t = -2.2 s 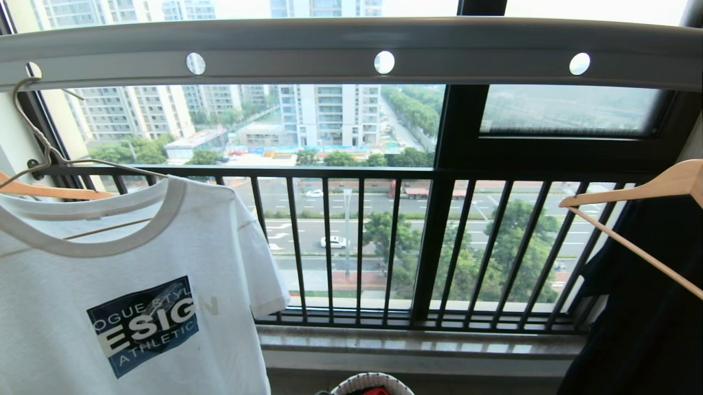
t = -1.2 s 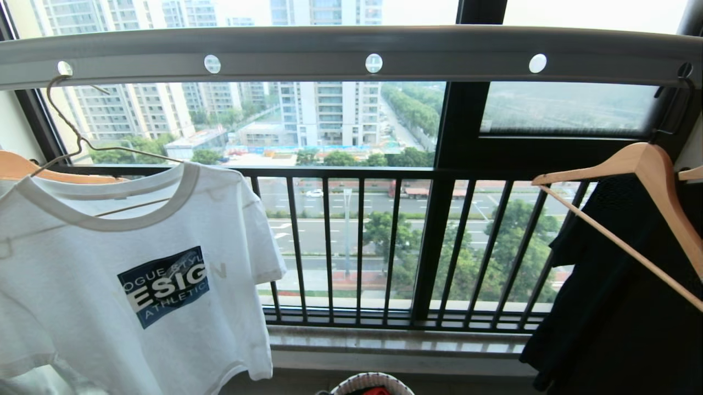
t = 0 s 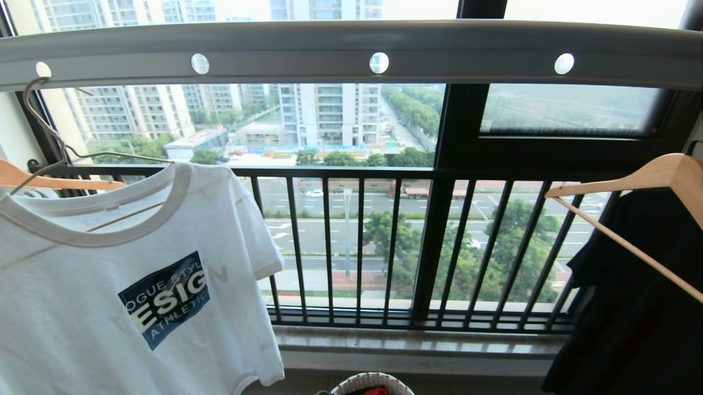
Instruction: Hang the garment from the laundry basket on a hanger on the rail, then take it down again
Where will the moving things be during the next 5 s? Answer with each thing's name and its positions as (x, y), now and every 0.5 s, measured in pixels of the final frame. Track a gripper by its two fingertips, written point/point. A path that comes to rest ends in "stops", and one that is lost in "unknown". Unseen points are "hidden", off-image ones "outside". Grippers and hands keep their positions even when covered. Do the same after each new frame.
thin metal wire hanger: (103, 180) (103, 179) (103, 178) (103, 177) (104, 175) (102, 176) (90, 182) (87, 184) (95, 179) (106, 172) (106, 173)
robot's left gripper: outside outside outside outside outside outside (11, 171)/(15, 171) (7, 183)/(33, 184) outside/(58, 180) outside/(64, 170) (21, 166)/(84, 165)

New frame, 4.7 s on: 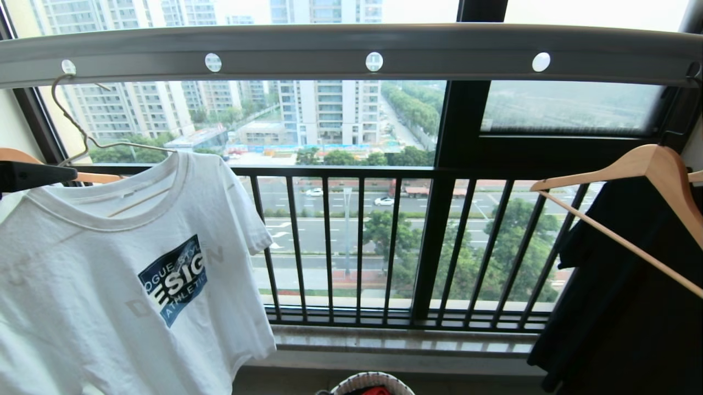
white printed T-shirt: (132, 278) (126, 283) (126, 284) (128, 283) (130, 282) (125, 279) (118, 276) (134, 284) (134, 284) (128, 284) (141, 275)
thin metal wire hanger: (111, 170) (102, 176) (99, 177) (100, 177) (101, 177) (97, 174) (115, 172) (113, 170) (110, 167) (112, 169) (123, 166)
robot's left gripper: (19, 175)/(81, 173) (22, 170)/(85, 168) (40, 167)/(99, 161) (74, 180)/(122, 175) (79, 179)/(126, 174) (85, 179)/(119, 176) (100, 176)/(103, 176) (94, 169)/(96, 169) (84, 160)/(87, 160) (89, 161)/(92, 161) (104, 154)/(107, 154)

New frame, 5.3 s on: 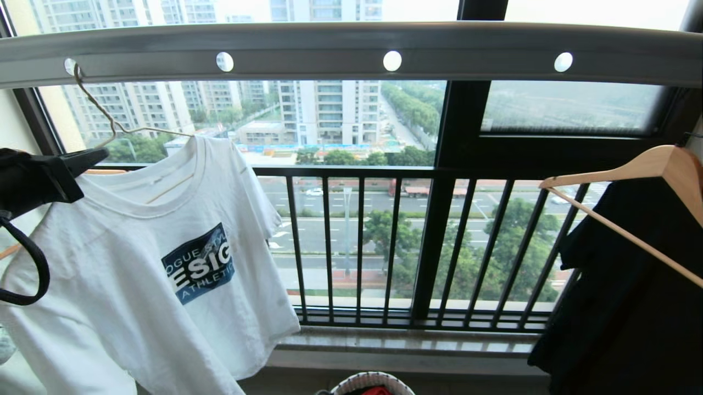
white printed T-shirt: (148, 271) (157, 265) (156, 264) (151, 267) (143, 268) (136, 267) (129, 266) (130, 266) (123, 263) (112, 257) (104, 253)
thin metal wire hanger: (129, 165) (136, 163) (135, 164) (128, 165) (114, 165) (104, 163) (94, 162) (88, 160) (81, 155) (71, 147) (66, 142)
robot's left gripper: (111, 153)/(114, 153) (117, 147)/(119, 147) (121, 153)/(123, 153) (112, 155)/(114, 156) (85, 160)/(88, 160) (77, 161)/(79, 161) (64, 162)/(66, 163) (57, 161)/(59, 161) (53, 159)/(55, 160) (35, 148)/(37, 148) (33, 146)/(35, 146)

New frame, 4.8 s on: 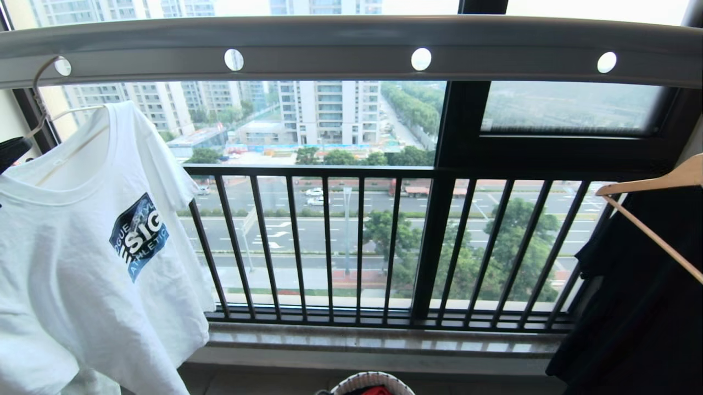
white printed T-shirt: (102, 250) (107, 258) (120, 266) (133, 274) (122, 270) (112, 264) (122, 274) (134, 296) (155, 314) (180, 327) (198, 329)
thin metal wire hanger: (62, 138) (72, 149) (79, 155) (85, 161) (75, 155) (63, 144) (65, 155) (84, 175) (111, 187) (147, 201) (183, 207)
robot's left gripper: (31, 144)/(33, 145) (40, 152)/(42, 153) (51, 164)/(53, 164) (41, 162)/(43, 162) (28, 155)/(30, 156) (13, 145)/(15, 146) (3, 158)/(5, 159) outside (32, 170)/(30, 171) (75, 182)/(72, 182) (121, 181)/(117, 181)

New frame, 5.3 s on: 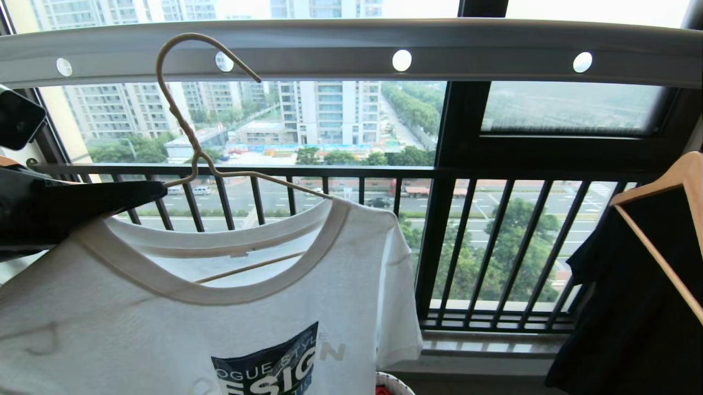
white printed T-shirt: (211, 330) (218, 334) (231, 320) (257, 320) (271, 318) (272, 312) (281, 313) (285, 313) (280, 310) (284, 307) (292, 304)
thin metal wire hanger: (207, 212) (229, 225) (247, 222) (273, 231) (288, 232) (288, 220) (300, 222) (305, 222) stops
robot's left gripper: (161, 185)/(158, 184) (189, 203)/(187, 203) (215, 202)/(214, 202) (243, 210)/(243, 210) (270, 216)/(271, 216) (264, 206)/(265, 207) (282, 210)/(284, 211) (287, 211)/(289, 212) (285, 209)/(287, 209) (284, 207)/(286, 208) (283, 204)/(284, 204)
robot's right gripper: outside outside outside (686, 273)/(687, 273) (563, 241)/(564, 241) (419, 225)/(434, 223) (364, 226)/(409, 223) (359, 227)/(414, 223) (364, 210)/(422, 208) (379, 205)/(430, 203) (403, 201)/(409, 201)

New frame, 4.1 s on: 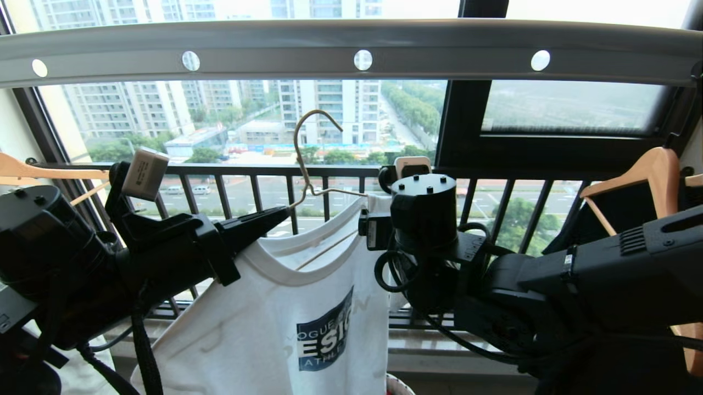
white printed T-shirt: (279, 309) (286, 306) (294, 303) (303, 298) (330, 295) (347, 303) (344, 323) (365, 347) (375, 363) (373, 366) (371, 369)
thin metal wire hanger: (304, 218) (306, 218) (308, 218) (310, 216) (301, 207) (292, 198) (297, 205) (302, 216) (307, 228) (310, 235) (311, 236)
robot's left gripper: (285, 208)/(286, 209) (284, 207)/(286, 208) (283, 203)/(284, 203) (283, 204)/(284, 205) (283, 206)/(284, 206) (281, 203)/(283, 203) (285, 208)/(286, 209) (289, 216)/(290, 216) (294, 229)/(295, 230) stops
robot's right gripper: (368, 208)/(426, 206) (385, 204)/(425, 203) (407, 200)/(408, 200) (430, 180)/(431, 180) (442, 177)/(443, 177) (438, 186)/(439, 187) (390, 226)/(391, 226) (376, 248)/(377, 248) (383, 272)/(384, 272) (388, 283)/(394, 280) (378, 304)/(406, 291)

